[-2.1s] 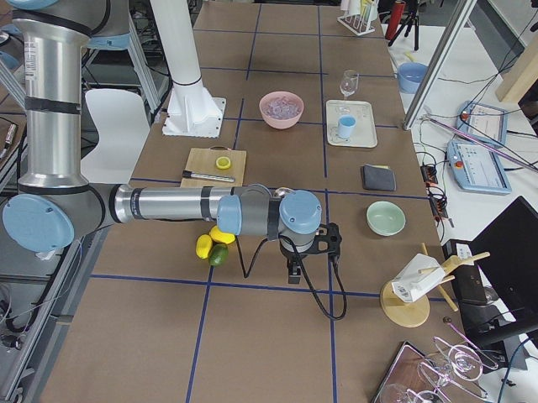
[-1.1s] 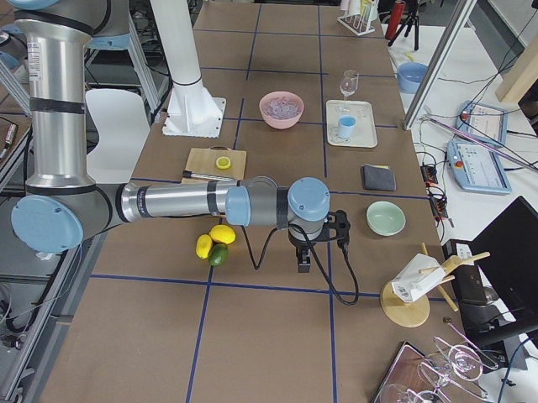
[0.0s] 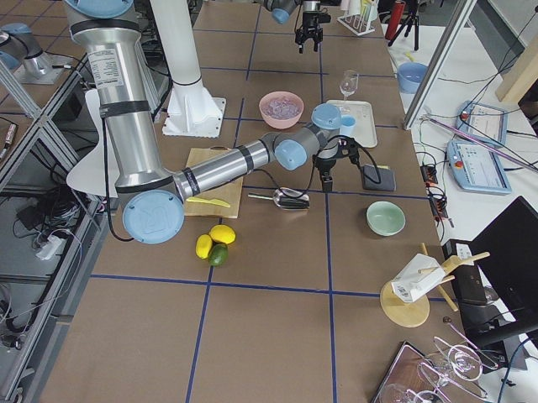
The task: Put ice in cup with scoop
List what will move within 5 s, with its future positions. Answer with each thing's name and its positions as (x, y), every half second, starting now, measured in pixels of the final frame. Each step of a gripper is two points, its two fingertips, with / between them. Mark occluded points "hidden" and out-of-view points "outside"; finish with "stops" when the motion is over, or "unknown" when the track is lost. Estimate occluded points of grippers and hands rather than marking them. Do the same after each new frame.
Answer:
metal scoop: (285, 198) (285, 198) (285, 198) (285, 198) (285, 198) (285, 198) (298, 179) (312, 160) (321, 144) (326, 130) (327, 118)
robot's left gripper: (316, 52)/(302, 53) (313, 58)/(298, 58) (311, 61)/(296, 61) stops
robot's right gripper: (321, 171)/(326, 192) (290, 174)/(288, 194) (269, 184)/(266, 203) (261, 188)/(258, 205) (258, 195)/(257, 202) (258, 195)/(257, 200) (271, 173)/(270, 177) (285, 158)/(285, 162) (293, 152)/(294, 157) (302, 142)/(305, 145) (307, 132)/(311, 134)

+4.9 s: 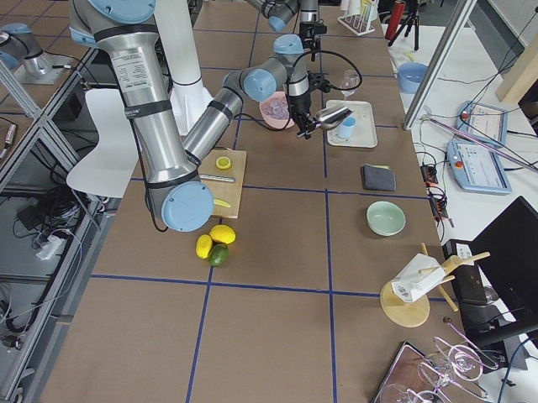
metal scoop: (329, 119) (321, 116) (310, 114) (291, 113) (284, 113) (282, 111) (283, 110) (284, 109) (285, 106) stops
robot's left gripper: (313, 62)/(298, 64) (313, 62)/(299, 64) (313, 63)/(298, 64) (307, 69)/(292, 70) (302, 81)/(285, 81) (297, 92)/(279, 94) (295, 95)/(277, 97) stops
robot's right gripper: (306, 132)/(310, 135) (303, 131)/(307, 133) (296, 128)/(301, 129) (281, 124)/(287, 123) (274, 121)/(279, 121) (271, 119)/(277, 119) (272, 118)/(277, 118) (274, 117)/(279, 117) (277, 111)/(283, 111) (281, 102)/(286, 102) (279, 102)/(284, 102)

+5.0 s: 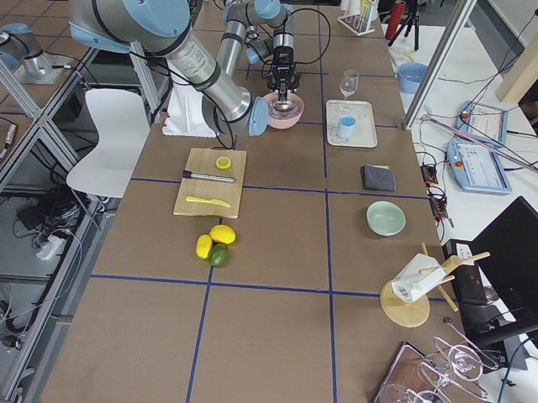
metal scoop: (283, 103) (281, 104) (279, 105) (279, 107) (279, 108) (281, 109) (283, 112) stops
robot's right gripper: (279, 102)/(284, 102) (277, 101)/(282, 101) (277, 102)/(282, 102) (277, 105)/(282, 104) (277, 108)/(282, 108) (280, 116)/(285, 116) (282, 128)/(287, 127) (284, 132)/(289, 131) (282, 132)/(287, 132) (282, 128)/(287, 127) (282, 132)/(287, 132)

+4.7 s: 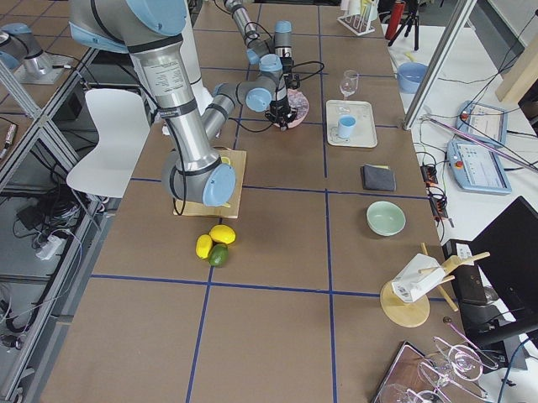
metal scoop: (285, 114) (287, 112) (290, 111) (294, 109) (307, 111) (320, 112) (332, 114) (335, 117) stops
robot's left gripper: (294, 98)/(276, 99) (294, 98)/(276, 99) (294, 98)/(276, 99) (296, 96)/(279, 97) (310, 80)/(293, 83) (325, 60)/(309, 66) (332, 33)/(319, 40) (334, 5)/(326, 13) outside/(325, 8) stops
robot's right gripper: (282, 128)/(287, 128) (282, 134)/(287, 134) (283, 131)/(288, 131) (287, 123)/(291, 124) (293, 117)/(297, 118) (309, 123)/(314, 125) (314, 134)/(319, 137) (315, 137)/(319, 139) (319, 130)/(323, 133) (316, 127)/(320, 130) (315, 122)/(319, 125)

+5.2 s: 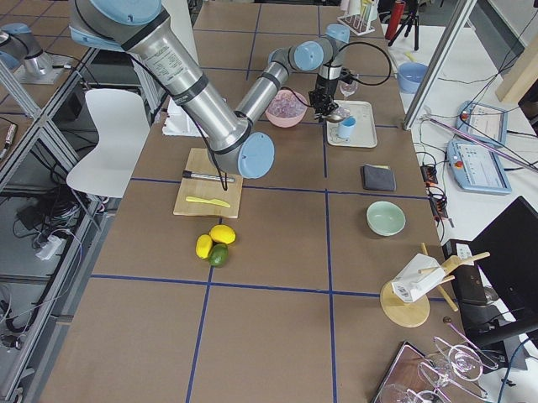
metal scoop: (335, 116) (335, 114) (336, 113) (336, 113) (337, 112) (338, 110) (337, 117) (335, 127) (331, 140) (319, 165) (307, 190)
robot's right gripper: (316, 120)/(319, 123) (318, 118)/(321, 121) (318, 114)/(322, 116) (318, 114)/(322, 117) (322, 109)/(325, 112) (321, 108)/(325, 111) (321, 107)/(324, 109) (316, 111)/(319, 114) (305, 144)/(307, 147) (287, 168)/(288, 172) (278, 185)/(278, 190)

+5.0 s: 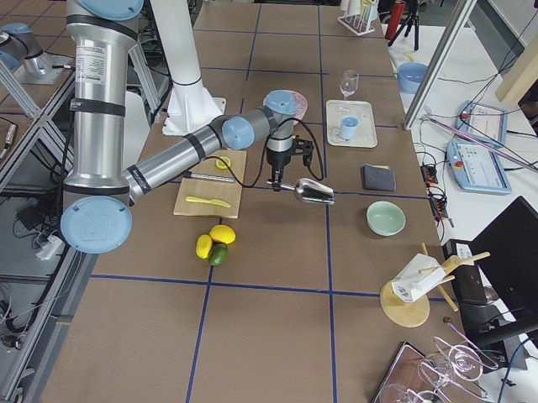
metal scoop: (307, 191) (297, 198) (288, 205) (287, 206) (286, 206) hidden hidden hidden hidden hidden hidden
robot's left gripper: outside/(323, 5) outside/(324, 5) outside/(325, 6) outside/(325, 6) outside/(326, 6) outside/(324, 5) outside outside stops
robot's right gripper: (278, 186)/(277, 190) (266, 194)/(266, 198) (260, 199)/(259, 204) (258, 200)/(257, 205) (260, 190)/(257, 206) (274, 190)/(274, 210) (286, 220)/(290, 245) (294, 233)/(298, 260) (289, 247)/(291, 275) (288, 251)/(288, 281) (289, 236)/(287, 267)

